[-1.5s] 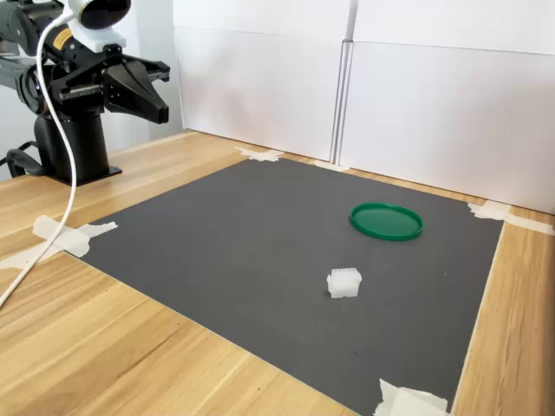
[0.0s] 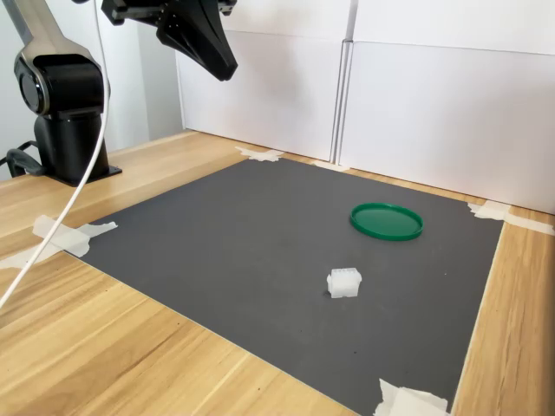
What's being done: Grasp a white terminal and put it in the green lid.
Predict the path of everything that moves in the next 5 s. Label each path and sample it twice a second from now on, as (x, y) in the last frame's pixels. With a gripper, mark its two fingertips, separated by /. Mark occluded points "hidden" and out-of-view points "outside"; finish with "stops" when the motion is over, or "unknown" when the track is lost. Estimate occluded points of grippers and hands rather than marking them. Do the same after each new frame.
white terminal: (344, 283) (344, 283) (344, 283) (344, 283) (344, 283) (344, 283) (344, 283) (344, 283) (344, 283) (347, 258) (367, 194)
black robot gripper: (227, 76)/(231, 72) (279, 95)/(278, 90) (315, 108)/(312, 103) (333, 148)/(322, 135) (346, 195)/(326, 171) (360, 242)/(330, 208) (359, 264)/(334, 233) (354, 279)/(336, 256) (349, 294)/(339, 279) (351, 270)/(345, 260) (372, 204)/(363, 197)

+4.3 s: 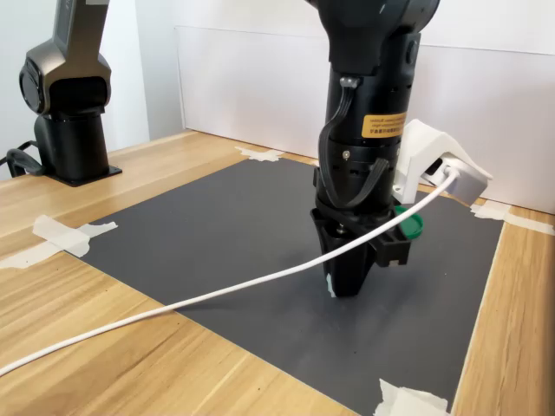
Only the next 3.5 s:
white terminal: (343, 283) (353, 222) (388, 153) (384, 175) (381, 197) (379, 210) stops
black robot gripper: (347, 295)/(341, 284) (357, 232)/(350, 224) (395, 162)/(382, 158) (394, 185)/(377, 179) (394, 209)/(372, 200) (387, 158)/(366, 150) (373, 29)/(358, 23) outside

